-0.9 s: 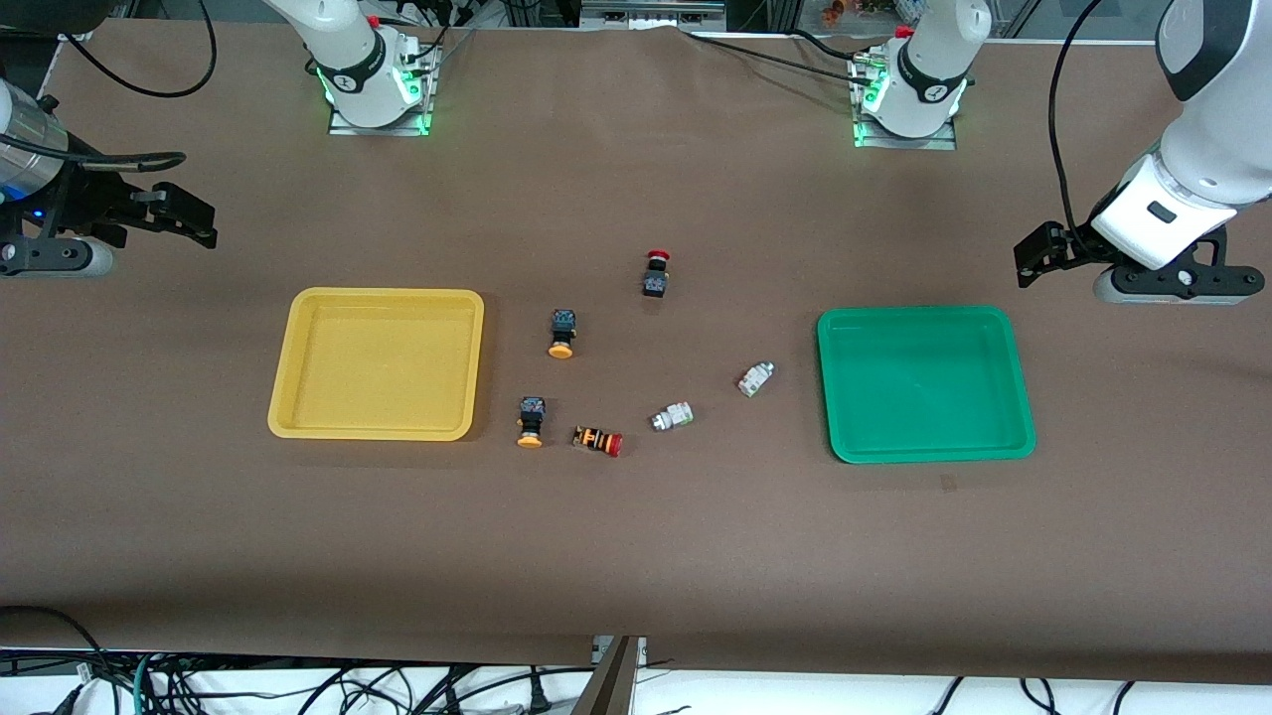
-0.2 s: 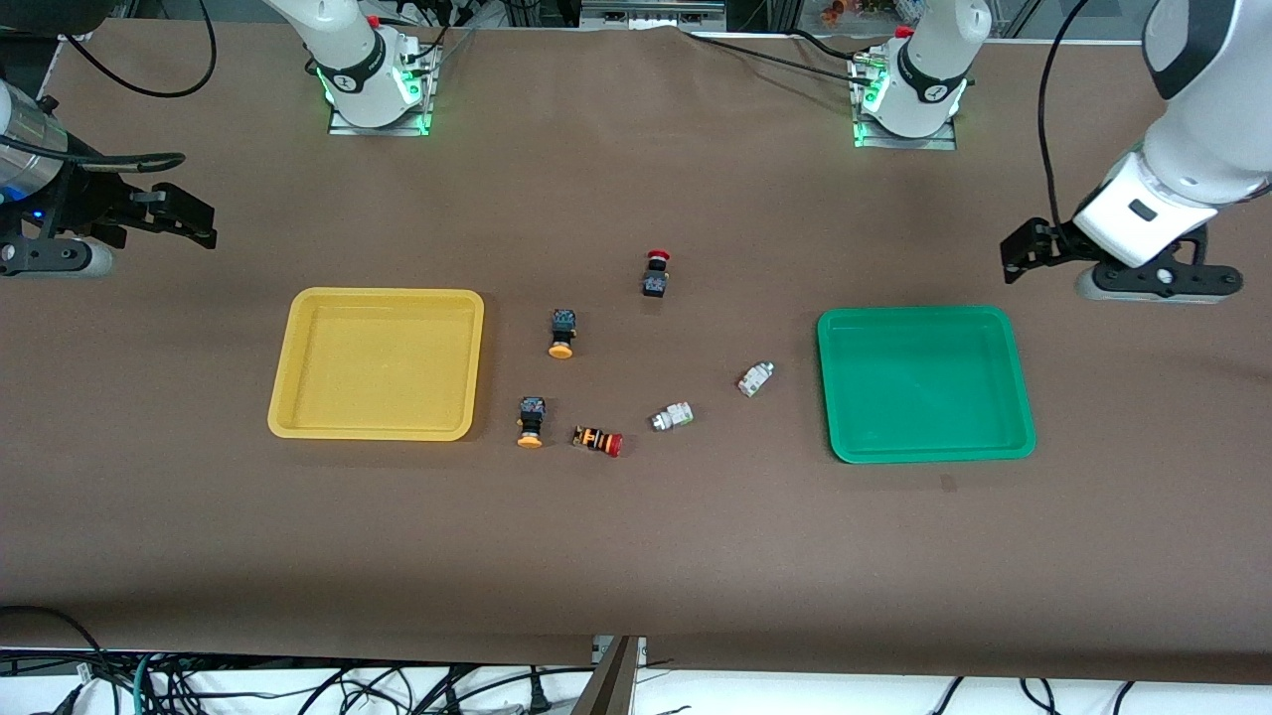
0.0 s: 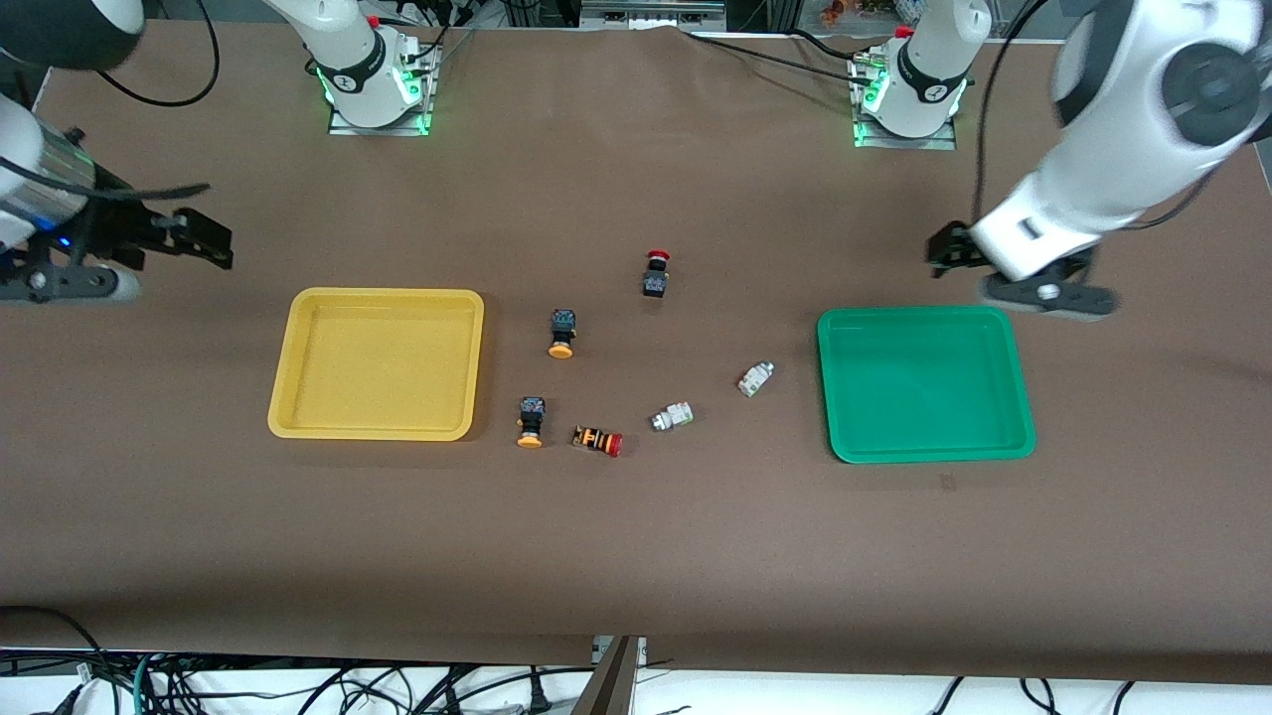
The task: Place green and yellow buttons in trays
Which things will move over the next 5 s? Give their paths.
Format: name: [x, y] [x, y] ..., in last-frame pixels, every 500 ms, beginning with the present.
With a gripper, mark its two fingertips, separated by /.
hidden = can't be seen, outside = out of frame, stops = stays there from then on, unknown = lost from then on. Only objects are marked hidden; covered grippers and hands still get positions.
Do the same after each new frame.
yellow button with black body: [531, 421] [531, 421] [530, 421] [525, 420] [520, 418] [504, 413] [397, 370] [346, 348] stops
green button with white body: [755, 377] [755, 377] [755, 377] hidden hidden hidden hidden hidden [884, 371] stops
robot's left gripper: [945, 271]/[1017, 281] [775, 292]/[829, 318] [732, 317]/[773, 353] [733, 347]/[766, 387] [740, 361]/[763, 392] [786, 370]/[799, 385] [895, 362]/[912, 374] [858, 369]/[887, 385] [748, 365]/[793, 404] [685, 374]/[714, 420] [659, 375]/[685, 421]
robot's right gripper: [143, 260]/[224, 260] [285, 365]/[350, 359] [433, 400]/[490, 403] [502, 422]/[554, 426] [521, 432]/[549, 434] [483, 422]/[502, 422] [372, 383]/[392, 382] [336, 357]/[355, 356] [374, 364]/[427, 362] [508, 342]/[559, 346] [533, 333]/[581, 336]

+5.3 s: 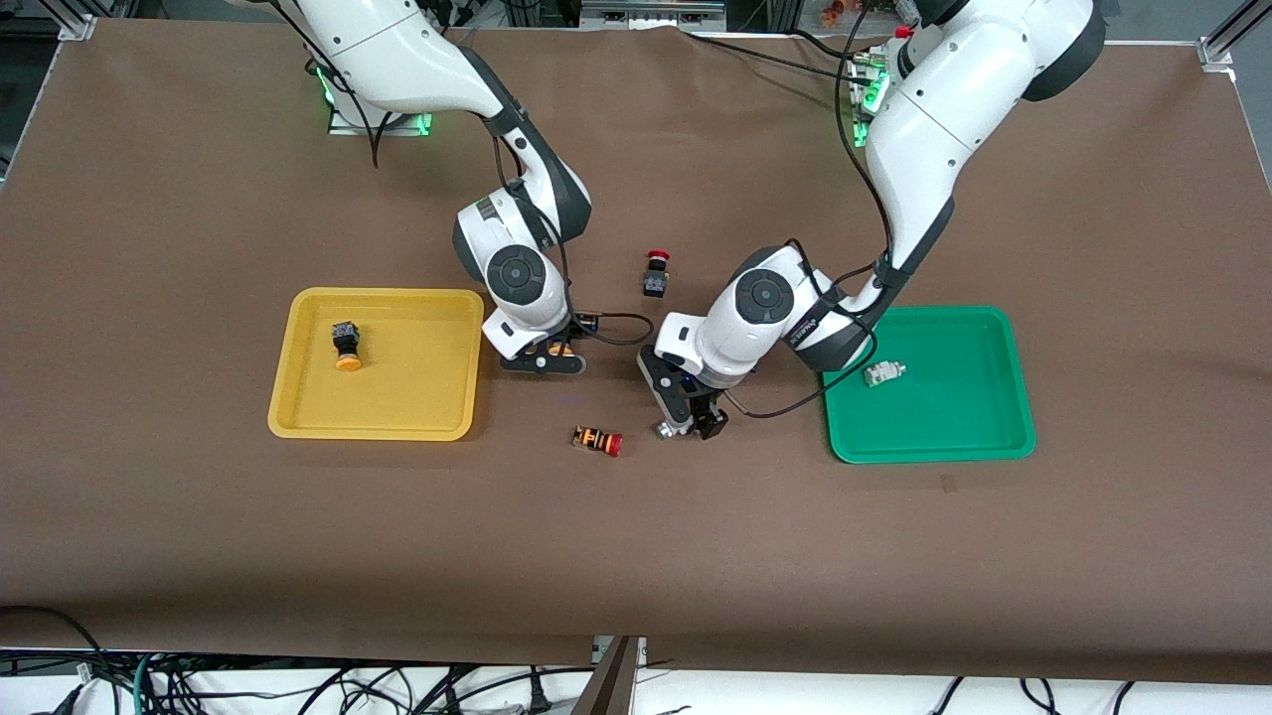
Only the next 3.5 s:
yellow button with black body: [560, 338] [491, 365] [425, 364] stops
green button with white body: [674, 425] [693, 435] [690, 437] [700, 443] hidden hidden hidden [952, 369]
robot's left gripper: [668, 385]/[691, 429] [678, 394]/[701, 435] [690, 411]/[701, 431] [700, 417]/[712, 437] [824, 396]/[837, 417] [932, 402]/[946, 436] [930, 367]/[975, 414] [982, 299]/[1064, 311]
robot's right gripper: [546, 331]/[577, 333] [491, 355]/[514, 355] [405, 362]/[434, 359] [341, 386]/[401, 382] [211, 313]/[284, 308] [118, 246]/[203, 243] [121, 236]/[204, 234] [132, 242]/[213, 240]

